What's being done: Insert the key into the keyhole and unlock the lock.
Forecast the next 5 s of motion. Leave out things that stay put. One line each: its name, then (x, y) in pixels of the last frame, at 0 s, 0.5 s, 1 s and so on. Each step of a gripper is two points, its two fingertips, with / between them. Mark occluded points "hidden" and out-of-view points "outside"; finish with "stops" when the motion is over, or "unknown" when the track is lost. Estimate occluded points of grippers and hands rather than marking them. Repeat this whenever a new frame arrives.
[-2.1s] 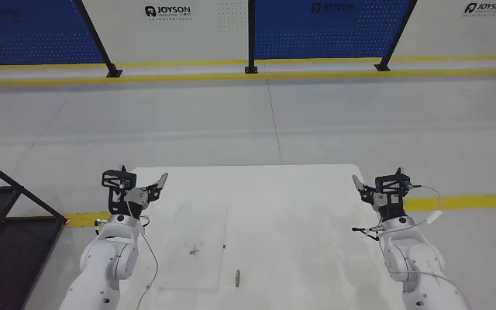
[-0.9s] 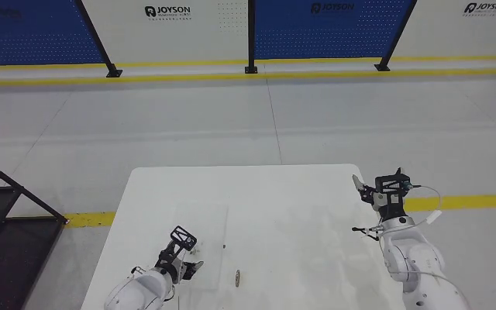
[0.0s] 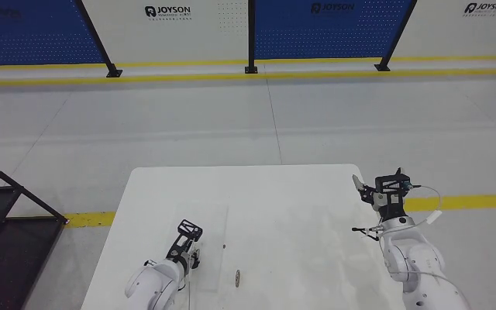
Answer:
small silver key: (195, 250) (194, 249) (187, 242) (182, 239) (178, 239) (174, 239) (171, 241) (169, 246) stops
robot's left gripper: (187, 245)/(200, 253) (192, 247)/(194, 248) (192, 242)/(192, 242) (173, 236)/(173, 236) (167, 236)/(168, 236) (167, 236)/(168, 236) (171, 243)/(172, 244) stops
robot's right gripper: (350, 177)/(400, 171) (350, 177)/(400, 171) (350, 177)/(400, 171) (350, 177)/(400, 171) (350, 177)/(400, 171) (350, 177)/(400, 171) (321, 195)/(367, 177) (252, 279)/(273, 231) (251, 284)/(270, 234) (225, 307)/(247, 259) (228, 290)/(248, 257)

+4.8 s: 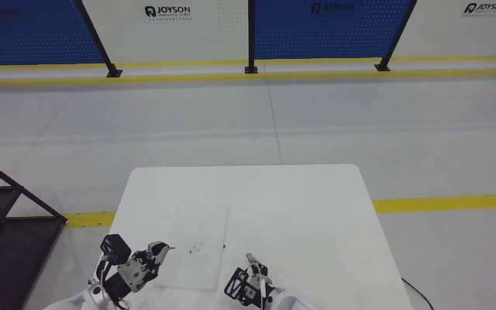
small silver key: (169, 248) (169, 248) (169, 248) (184, 244) (200, 241) (212, 240) (223, 241) (232, 239) (236, 240) stops
brass padlock: hidden hidden hidden hidden (258, 243) (261, 239) (266, 233) (265, 232) (260, 236) stops
robot's left gripper: (169, 246)/(169, 246) (169, 246)/(169, 246) (169, 246)/(169, 246) (181, 240)/(181, 241) (201, 238)/(201, 239) (203, 236)/(203, 237) (214, 238)/(214, 238) (226, 238)/(226, 238) (230, 238)/(230, 238) (232, 238)/(233, 239) (235, 239)/(235, 240)
robot's right gripper: (227, 294)/(252, 254) (232, 279)/(239, 267) (231, 272)/(232, 271) (245, 253)/(245, 252) (255, 242)/(255, 241) (254, 243)/(254, 241) (268, 230)/(268, 229) (261, 229)/(261, 228) (255, 234)/(255, 233) stops

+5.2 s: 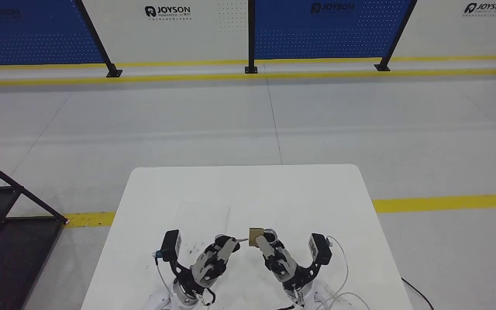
robot's left gripper: (234, 239)/(234, 239) (235, 239)/(235, 239) (234, 238)/(234, 239) (236, 239)/(236, 240) (239, 241)/(239, 242) (235, 233)/(238, 249) (236, 236)/(238, 247) (239, 241)/(239, 242) (240, 241)/(240, 242) (240, 247)/(240, 247) (243, 249)/(243, 249)
robot's right gripper: (257, 235)/(256, 234) (256, 235)/(256, 234) (256, 235)/(256, 234) (253, 238)/(253, 237) (247, 241)/(247, 240) (252, 238)/(252, 237) (254, 237)/(254, 236) (252, 239)/(252, 238) stops

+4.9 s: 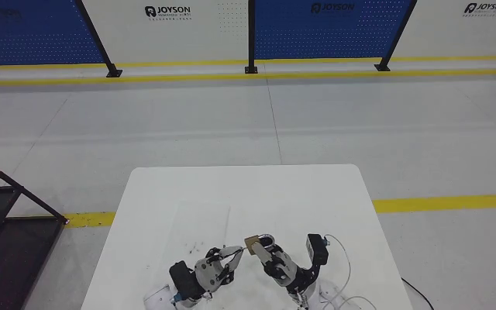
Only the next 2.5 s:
small silver key: (245, 248) (247, 241) (248, 235) (236, 243) (219, 256) (202, 268)
brass padlock: (258, 243) (259, 237) (261, 231) (245, 238) (225, 247) (205, 257)
robot's left gripper: (243, 249)/(243, 250) (244, 249)/(245, 249) (221, 231)/(246, 264) (151, 226)/(183, 256) (154, 231)/(188, 256) (152, 231)/(188, 253)
robot's right gripper: (251, 243)/(251, 242) (253, 243)/(252, 242) (258, 232)/(258, 232) (206, 250)/(206, 250) (192, 269)/(195, 266) (188, 283)/(211, 251)

